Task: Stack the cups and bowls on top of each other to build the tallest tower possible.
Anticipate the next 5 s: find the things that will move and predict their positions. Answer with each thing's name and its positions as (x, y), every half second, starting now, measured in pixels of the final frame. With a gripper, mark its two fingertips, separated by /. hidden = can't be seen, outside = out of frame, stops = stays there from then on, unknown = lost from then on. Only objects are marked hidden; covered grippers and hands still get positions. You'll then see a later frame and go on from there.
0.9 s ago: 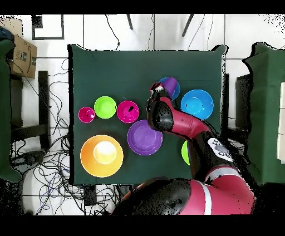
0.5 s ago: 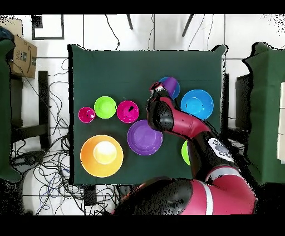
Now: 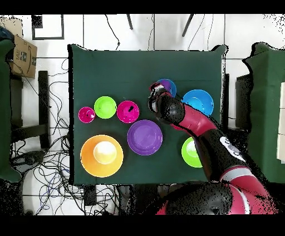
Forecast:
purple cup: (163, 88) (152, 94) (148, 96) (146, 95) (146, 93) (147, 92) (148, 92) (151, 95) (155, 97) (158, 99) (162, 102)
small blue bowl: (165, 90) (157, 93) (153, 94) (152, 94) (152, 94) (152, 94) (152, 94) (153, 94) (154, 95) (154, 96) (156, 101)
gripper: (157, 88)/(157, 88) (148, 89)/(148, 89) (143, 89)/(143, 89) (142, 88)/(142, 88) (143, 84)/(143, 84) (144, 83)/(144, 83) (144, 84)/(144, 84) (148, 87)/(148, 87) (152, 88)/(152, 88) (155, 92)/(158, 99) (160, 94)/(163, 101)

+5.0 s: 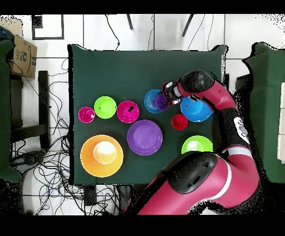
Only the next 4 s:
purple cup: (162, 102) (162, 102) (158, 108) (149, 100) hidden hidden hidden (157, 102) (157, 102)
gripper: (160, 94)/(163, 101) (160, 94)/(163, 102) (156, 102)/(160, 109) (148, 108)/(153, 116) (143, 108)/(149, 116) (148, 109)/(154, 117) (151, 114)/(157, 123) (171, 108)/(178, 115) (170, 105)/(180, 108)

